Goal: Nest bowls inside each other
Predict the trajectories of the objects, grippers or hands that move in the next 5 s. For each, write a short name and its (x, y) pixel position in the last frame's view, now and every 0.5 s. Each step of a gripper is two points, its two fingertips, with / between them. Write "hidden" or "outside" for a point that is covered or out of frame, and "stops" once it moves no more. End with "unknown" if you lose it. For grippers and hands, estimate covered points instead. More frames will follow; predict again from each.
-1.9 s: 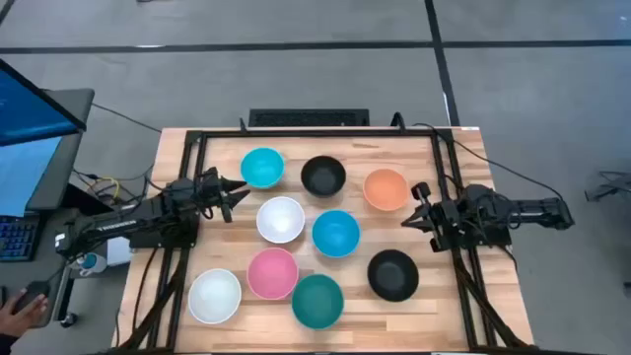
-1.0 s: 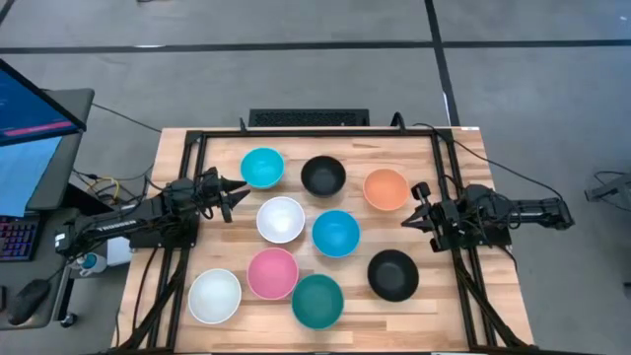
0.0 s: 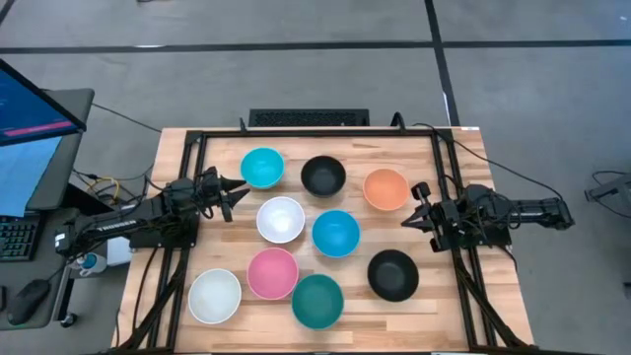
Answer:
robot's left gripper: (248, 183)/(251, 190) (249, 187)/(251, 192) (248, 180)/(249, 186) (234, 162)/(235, 172) (251, 144)/(254, 155) (266, 142)/(269, 152) (275, 147)/(277, 158) (275, 154)/(276, 165) stops
robot's right gripper: (401, 225)/(401, 224) (401, 225)/(401, 224) (402, 214)/(402, 212) (423, 189)/(423, 187) (398, 185)/(398, 183) (397, 201)/(397, 200) (398, 205)/(398, 203) (386, 205)/(385, 203) (397, 201)/(397, 197) (393, 209)/(392, 204) (389, 208)/(388, 203)

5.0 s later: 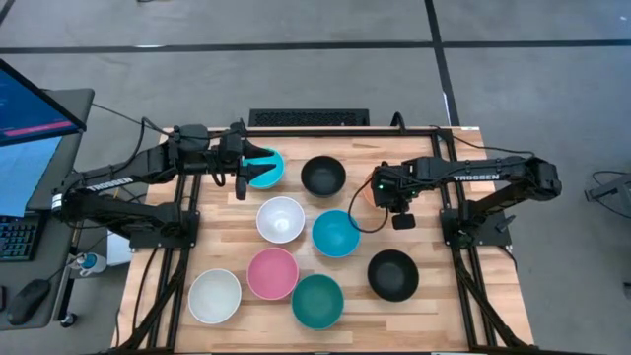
orange bowl: (385, 189) (386, 189) (379, 187) (365, 186) (349, 202) (333, 217) (333, 227) (334, 232) stops
robot's left gripper: (275, 154)/(276, 165) (275, 155)/(276, 165) (274, 155)/(275, 166) (274, 155)/(275, 166) (275, 156)/(276, 166) (275, 158)/(276, 168) (266, 167)/(265, 178) (257, 175)/(255, 186) (257, 189)/(256, 198) (255, 199)/(253, 208) (274, 229)/(271, 239)
robot's right gripper: (389, 208)/(388, 203) (385, 211)/(384, 206) (378, 207)/(378, 204) (362, 203)/(362, 203) (349, 221)/(349, 221) (340, 246)/(340, 246) (336, 253)/(336, 253) (338, 259)/(338, 256) (333, 253)/(332, 249) (346, 226)/(346, 222) (351, 197)/(351, 193)

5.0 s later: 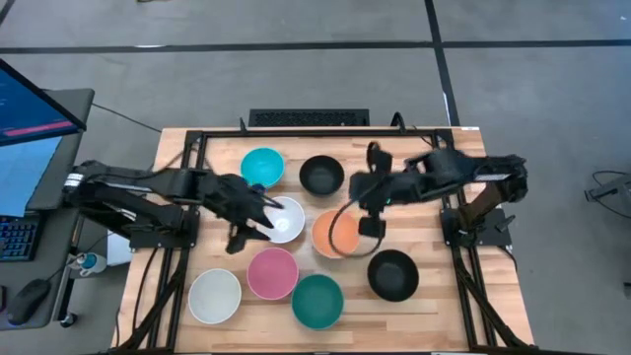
robot's left gripper: (274, 229)/(271, 239) (291, 218)/(290, 227) (290, 219)/(290, 227) (290, 211)/(293, 218) (289, 202)/(294, 208) (290, 200)/(292, 209) (289, 199)/(291, 208) (286, 240)/(287, 249) (296, 240)/(296, 249) stops
robot's right gripper: (351, 197)/(351, 193) (356, 201)/(356, 196) (354, 212)/(354, 207) (353, 207)/(353, 202) (353, 207)/(353, 202) (354, 206)/(353, 202) (353, 204)/(353, 200) (354, 205)/(354, 200) (356, 199)/(356, 194) stops

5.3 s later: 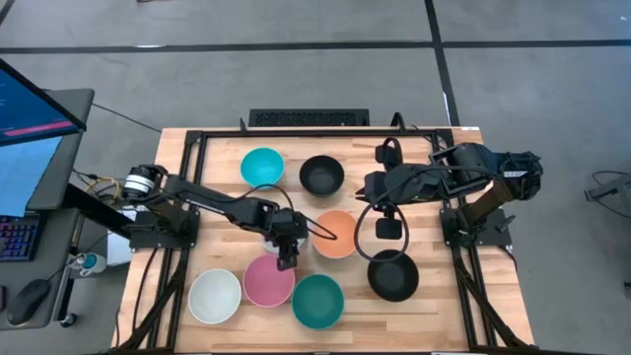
white bowl: (285, 231) (295, 219) (308, 213) (326, 211) (341, 223) (352, 238) (353, 232) (349, 229) (343, 223) stops
robot's left gripper: (297, 244)/(298, 253) (300, 241)/(300, 241) (315, 233)/(316, 233) (327, 237)/(327, 237) (346, 245)/(346, 245) (355, 262)/(355, 264) (362, 247)/(364, 254) (358, 249)/(359, 252) (352, 240)/(352, 240) (349, 247)/(350, 250) (362, 234)/(364, 242)
robot's right gripper: (357, 199)/(357, 194) (357, 199)/(357, 194) (367, 200)/(367, 195) (395, 198)/(395, 193) (399, 218)/(399, 214) (407, 216)/(407, 212) (409, 219)/(409, 215) (409, 219)/(409, 215) (409, 219)/(409, 215) (408, 220)/(408, 216) (401, 223)/(400, 218)

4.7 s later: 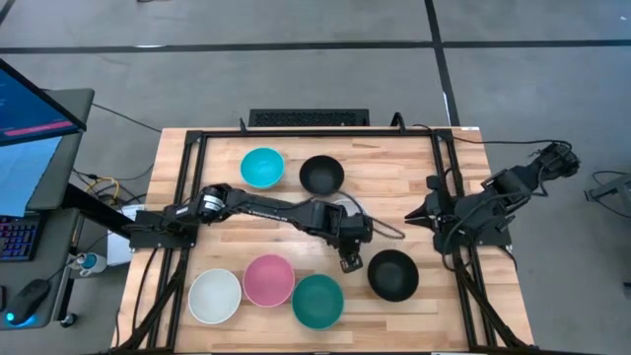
black bowl: (392, 275) (392, 275) (392, 275) (392, 275) (393, 274) (394, 269) (399, 254) (385, 234) (373, 227) (365, 223) (359, 220)
robot's left gripper: (352, 242)/(355, 248) (358, 224)/(360, 233) (351, 215)/(352, 224) (349, 218)/(351, 227) (348, 226)/(349, 235) (343, 210)/(344, 220) (314, 183)/(317, 193) (325, 191)/(327, 200) (302, 176)/(304, 182) (277, 165)/(279, 171) (239, 157)/(242, 163)
robot's right gripper: (405, 222)/(405, 218) (397, 213)/(397, 208) (398, 228)/(398, 224) (401, 251)/(402, 239) (394, 257)/(396, 244) (393, 251)/(394, 250) (405, 237)/(405, 237) (394, 206)/(394, 206) (378, 204)/(378, 204) (372, 201)/(372, 201) (369, 201)/(369, 201)

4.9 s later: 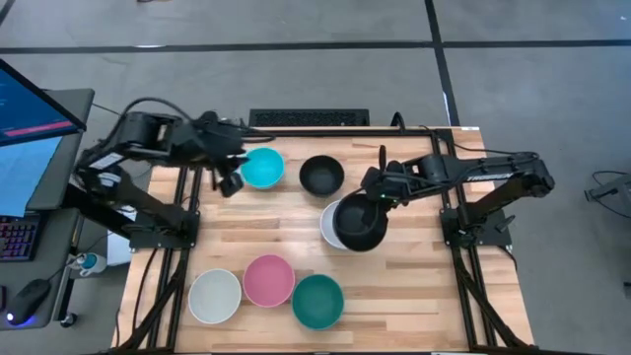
black bowl: (360, 222) (354, 214) (349, 219) (346, 226) stops
robot's left gripper: (245, 154)/(247, 160) (265, 185)/(266, 191) (277, 186)/(278, 192) (276, 182)/(277, 187) (277, 175)/(279, 181) (306, 187)/(306, 192) (302, 184)/(302, 189) (279, 169)/(279, 175) stops
robot's right gripper: (369, 201)/(369, 201) (364, 194)/(364, 194) (358, 201)/(358, 201) (356, 208)/(359, 204) (350, 208)/(356, 198) (353, 195)/(358, 186) (344, 191)/(346, 181) (342, 187)/(342, 177) (340, 188)/(340, 178) stops

